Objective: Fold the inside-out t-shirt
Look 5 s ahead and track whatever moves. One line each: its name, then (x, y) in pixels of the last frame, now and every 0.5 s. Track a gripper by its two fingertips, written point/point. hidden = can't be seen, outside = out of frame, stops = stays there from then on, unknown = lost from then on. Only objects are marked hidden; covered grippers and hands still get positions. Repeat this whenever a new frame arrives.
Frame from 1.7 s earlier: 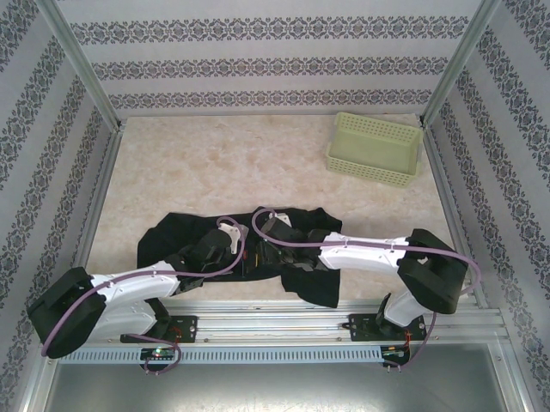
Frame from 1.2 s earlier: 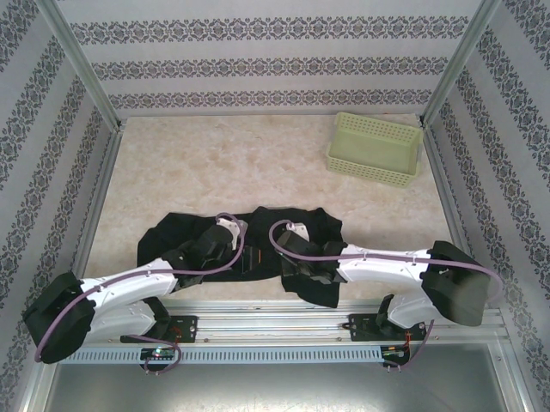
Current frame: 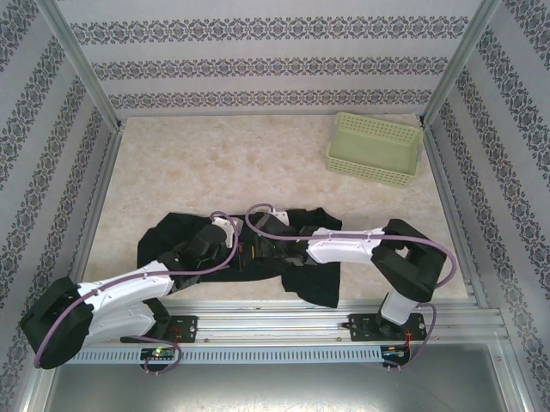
robot's left gripper: (253, 250)/(253, 250) (250, 246)/(253, 247) (242, 242)/(253, 245) (253, 250)/(261, 252) (260, 253)/(260, 253) (257, 247)/(257, 247) (257, 250)/(266, 253) (271, 248)/(281, 255) (273, 253)/(273, 253) (269, 252)/(269, 252) (274, 257)/(274, 257)
robot's right gripper: (259, 244)/(277, 243) (272, 237)/(272, 237) (286, 252)/(286, 252) (275, 258)/(288, 256) (277, 253)/(288, 251) (290, 245)/(290, 245) (303, 246)/(303, 246) (299, 241)/(299, 241) (303, 241)/(303, 241) (312, 239)/(320, 241) (307, 252)/(324, 257)

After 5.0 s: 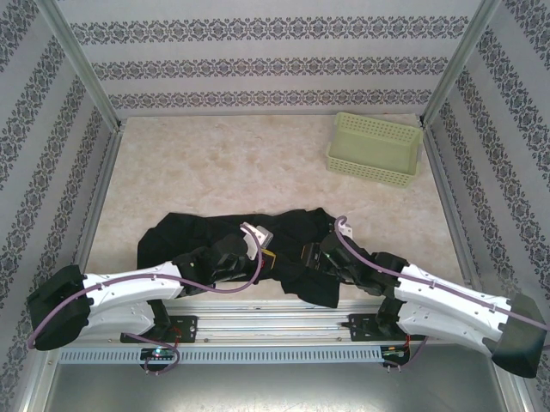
black t-shirt: (247, 251) (247, 251) (247, 251) (249, 251) (257, 251) (264, 250) (268, 250) (271, 250) stops
robot's left gripper: (274, 257)/(274, 257) (275, 257)/(275, 257) (275, 257)/(275, 257) (240, 239)/(257, 247) (192, 248)/(213, 250) (189, 241)/(189, 241) (182, 240)/(192, 237) (222, 227)/(236, 228) (216, 237)/(227, 239) (198, 232)/(198, 232) (173, 198)/(173, 198)
robot's right gripper: (307, 252)/(324, 257) (306, 256)/(320, 261) (310, 258)/(317, 261) (333, 239)/(333, 239) (342, 231)/(342, 231) (388, 221)/(389, 221) (402, 220)/(402, 220) (399, 220)/(399, 220) (400, 220)/(400, 220) (400, 220)/(401, 220) (412, 214)/(412, 214)

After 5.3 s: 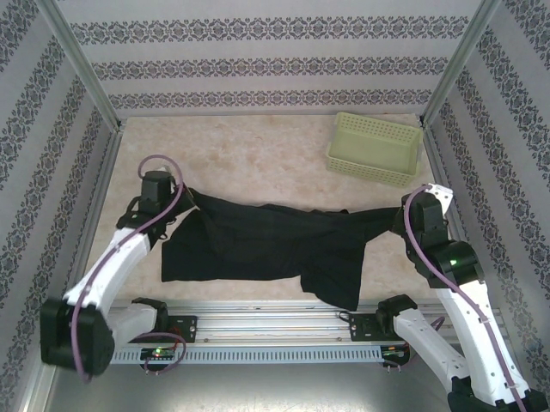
black t-shirt: (273, 246) (273, 246) (273, 245) (271, 241) (259, 217) (270, 207) (278, 201) (255, 207) (240, 206) (236, 203) (235, 206)
robot's left gripper: (185, 193)/(185, 193) (191, 195)/(205, 187) (209, 205)/(220, 202) (213, 199)/(213, 199) (133, 141)/(133, 141) (95, 154)/(95, 154) (88, 106)/(88, 106) (134, 138)/(134, 138) (136, 141)/(136, 141) (126, 140)/(126, 140) (129, 155)/(129, 155)
robot's right gripper: (415, 212)/(415, 212) (406, 211)/(406, 211) (402, 210)/(403, 210) (401, 208)/(402, 208) (425, 173)/(426, 173) (493, 143)/(494, 143) (465, 71)/(465, 71) (332, 89)/(332, 89) (309, 94)/(310, 94) (307, 88)/(307, 88) (310, 124)/(311, 124)

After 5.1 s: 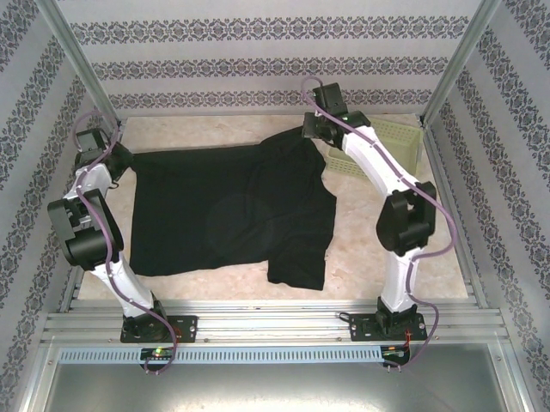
black t-shirt: (235, 207) (234, 216) (236, 220) (236, 220) (236, 220) (225, 221) (225, 221) (228, 218) (239, 203) (244, 197) (244, 197)
robot's left gripper: (126, 157)/(126, 157) (127, 169)/(127, 169) (123, 200)/(129, 189) (145, 175)/(155, 161) (153, 188)/(163, 174) (138, 192)/(148, 176) (145, 187)/(162, 169) (173, 234)/(194, 220) (187, 203)/(206, 189) (147, 239)/(167, 222) (147, 258)/(156, 247)
robot's right gripper: (314, 126)/(314, 126) (324, 166)/(324, 166) (324, 202)/(332, 204) (300, 156)/(317, 159) (292, 160)/(308, 163) (299, 159)/(312, 162) (298, 151)/(316, 153) (289, 219)/(307, 219) (305, 193)/(321, 198) (307, 211)/(326, 213) (316, 242)/(335, 244)

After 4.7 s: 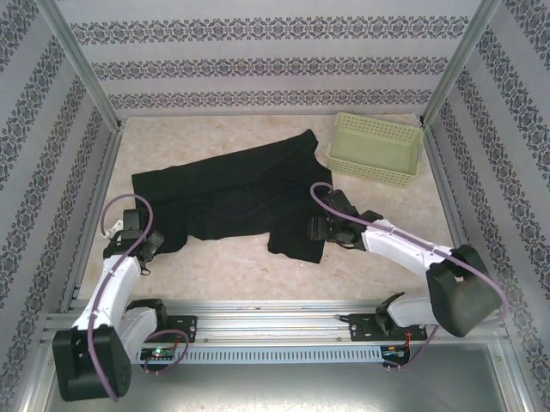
black t-shirt: (244, 197) (244, 197) (243, 200) (242, 203) (242, 205) (242, 200) (243, 195) (243, 191) (235, 191) (231, 195) (226, 198)
robot's left gripper: (136, 255)/(151, 237) (153, 254)/(159, 246) (158, 248)/(158, 248) (156, 241)/(156, 241) (146, 242)/(146, 242) (138, 201)/(139, 200) (137, 202)/(145, 189) (154, 193)/(170, 179) (148, 213)/(164, 196) (140, 219)/(156, 198) (139, 220)/(155, 198)
robot's right gripper: (314, 229)/(333, 231) (312, 247)/(332, 249) (311, 248)/(325, 249) (316, 254)/(316, 254) (332, 220)/(332, 220) (322, 158)/(322, 158) (308, 148)/(321, 148) (313, 176)/(334, 176) (306, 194)/(328, 195) (293, 182)/(321, 183) (287, 184)/(308, 186)

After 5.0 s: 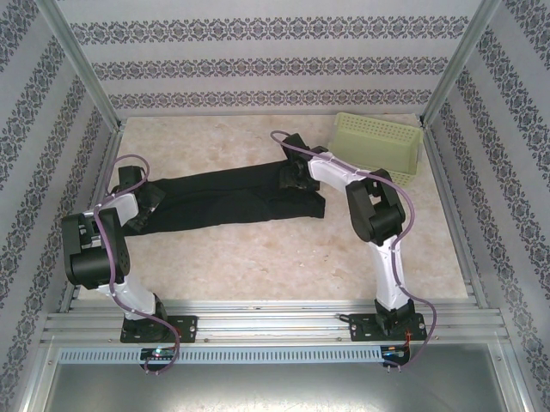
black t-shirt: (226, 198) (228, 203) (255, 213) (254, 213) (253, 214) (251, 215) (249, 215) stops
robot's left gripper: (139, 220)/(155, 198) (141, 223)/(156, 201) (160, 232)/(177, 211) (162, 222)/(179, 205) (191, 226)/(203, 216) (195, 229)/(201, 223) (195, 228)/(199, 225) (194, 227)/(200, 223) (180, 223)/(192, 214) stops
robot's right gripper: (287, 184)/(309, 185) (296, 191)/(297, 191) (325, 188)/(326, 187) (342, 173)/(342, 173) (274, 185)/(275, 185) (253, 199)/(253, 198) (238, 200)/(238, 200) (222, 202)/(233, 200) (254, 177)/(272, 176) (257, 212)/(271, 209) (227, 201)/(239, 198)

